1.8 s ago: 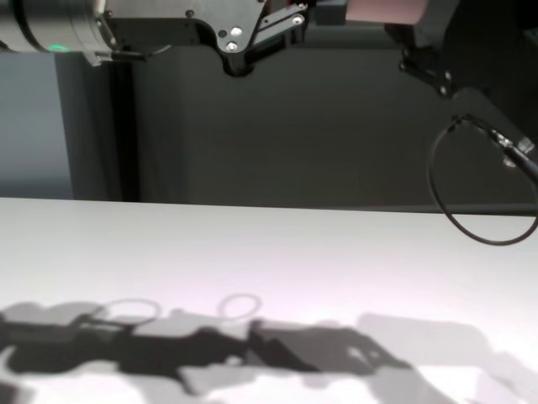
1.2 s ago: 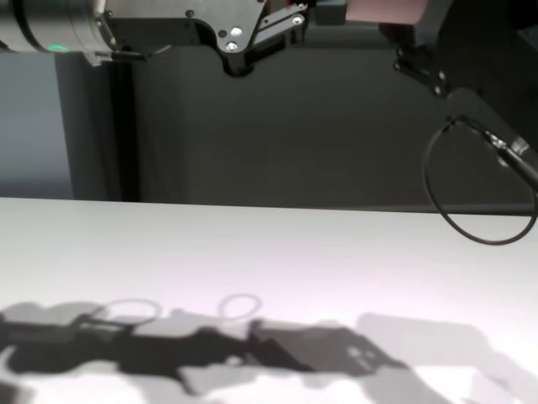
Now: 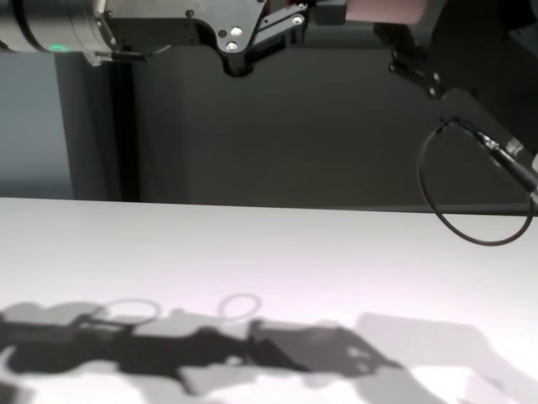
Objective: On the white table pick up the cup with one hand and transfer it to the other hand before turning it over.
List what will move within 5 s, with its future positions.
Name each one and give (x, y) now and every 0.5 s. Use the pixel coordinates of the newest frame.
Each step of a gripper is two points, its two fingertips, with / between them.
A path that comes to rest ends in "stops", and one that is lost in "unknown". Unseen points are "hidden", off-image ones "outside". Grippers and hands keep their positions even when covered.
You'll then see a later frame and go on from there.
robot's left gripper: (368, 6)/(368, 12) (368, 6)/(368, 12) (368, 6)/(368, 12) (368, 6)/(368, 12) (372, 1)/(371, 17) outside/(377, 34) outside/(376, 51) outside/(374, 57) outside/(364, 57) outside/(336, 52) outside/(297, 39)

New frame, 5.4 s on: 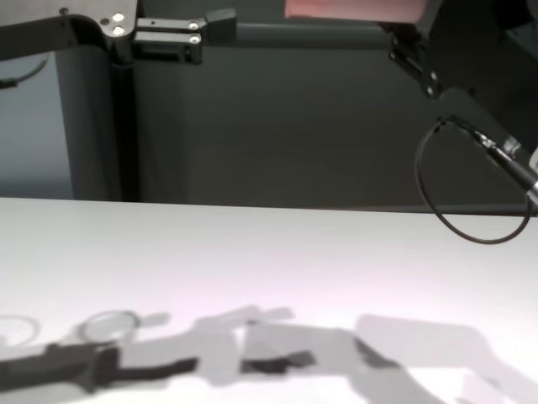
pink plastic cup: (356, 1) (356, 1) (356, 1) (356, 1) (356, 1) (356, 1) (356, 1) (356, 1) (358, 2) (374, 8) (416, 18)
robot's left gripper: outside/(263, 31) outside/(229, 55) (174, 70)/(213, 121) (158, 134)/(198, 184) (148, 170)/(190, 222) (148, 182)/(189, 236) (148, 180)/(190, 233) stops
robot's right gripper: outside outside outside outside outside outside outside outside outside outside outside/(462, 12)

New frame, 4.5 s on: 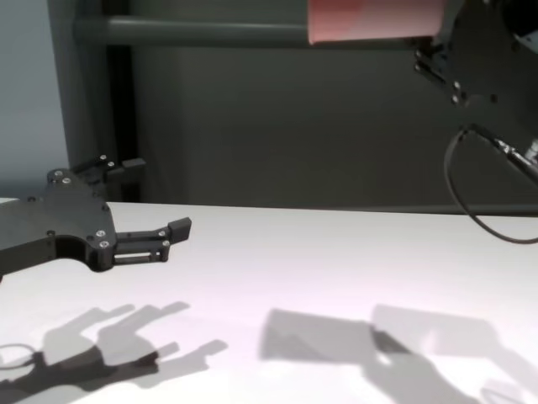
pink plastic cup: (374, 8) (416, 18) (448, 28) (436, 40) (424, 60) (408, 83) (387, 115) (363, 168) (343, 213) (329, 236) (318, 252)
robot's right gripper: outside outside/(462, 12) outside/(491, 16) outside/(485, 18) outside/(467, 27) outside/(448, 42) (383, 25)/(416, 61) (342, 81)/(381, 106) (313, 143)/(354, 156) (293, 175)/(335, 181) (274, 195)/(316, 197)

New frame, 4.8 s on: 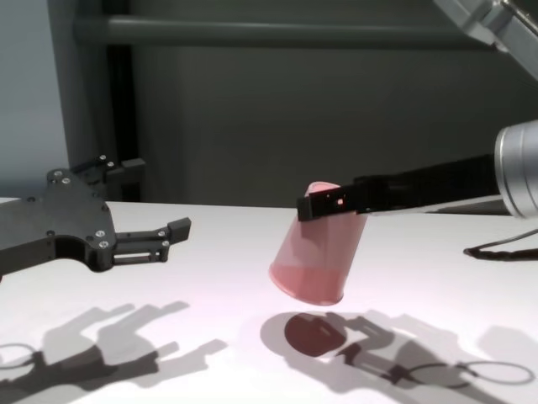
pink plastic cup: (319, 246) (318, 261) (317, 277) (322, 296) (326, 308) (328, 308) stops
robot's right gripper: (281, 187)/(323, 191) (266, 208)/(309, 207) (264, 228)/(306, 220) (268, 245)/(309, 235) (270, 259)/(312, 248) (271, 263)/(314, 252) (267, 265)/(319, 252) (265, 264)/(321, 250) (269, 248)/(325, 235) (274, 201)/(332, 193) (284, 155)/(343, 158)

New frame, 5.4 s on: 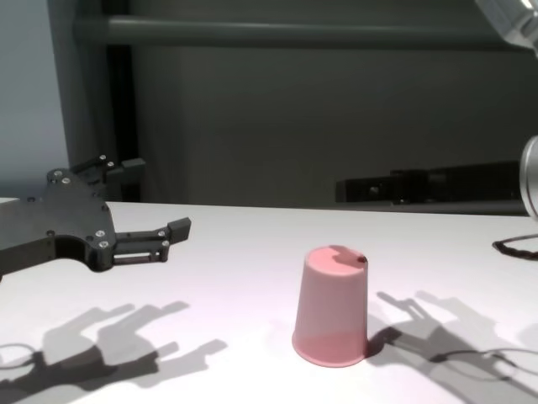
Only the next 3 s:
robot's right gripper: (310, 164)/(368, 169) (344, 188)/(402, 191) (370, 198)/(430, 203) (404, 215)/(464, 224) (425, 231)/(486, 242) stops

